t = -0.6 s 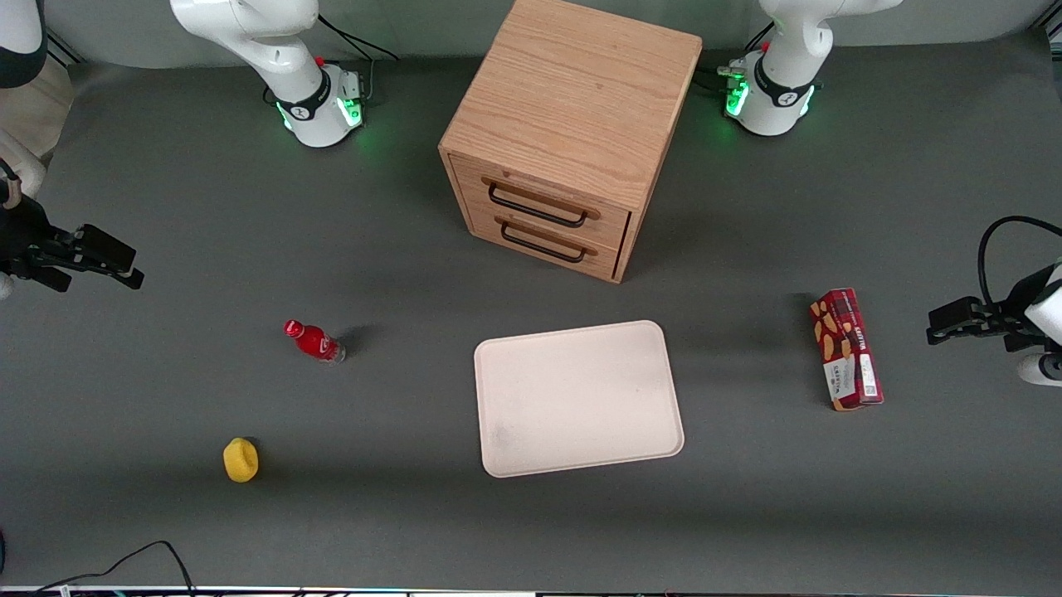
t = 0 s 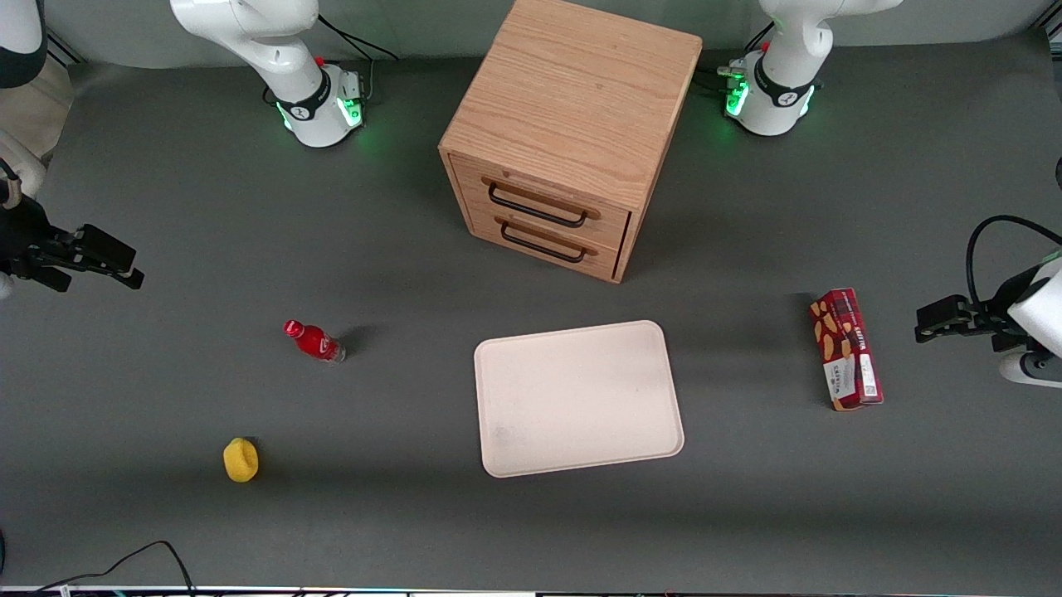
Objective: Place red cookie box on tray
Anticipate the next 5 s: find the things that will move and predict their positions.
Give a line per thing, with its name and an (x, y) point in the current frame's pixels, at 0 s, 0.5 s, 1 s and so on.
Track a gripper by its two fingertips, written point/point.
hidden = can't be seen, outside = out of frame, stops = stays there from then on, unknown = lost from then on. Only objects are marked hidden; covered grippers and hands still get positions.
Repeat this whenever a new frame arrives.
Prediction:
red cookie box: (846, 350) (846, 350) (846, 350) (846, 350) (846, 350) (764, 352) (681, 358) (652, 375) stops
right gripper: (919, 312)/(918, 337) (897, 317)/(896, 339) (876, 324)/(876, 343) (860, 331)/(862, 350) (844, 339)/(848, 358) (753, 351)/(758, 368) (664, 363)/(672, 378) (639, 375)/(664, 377) (652, 382)/(675, 384) (770, 399)/(772, 418) (879, 352)/(883, 373)

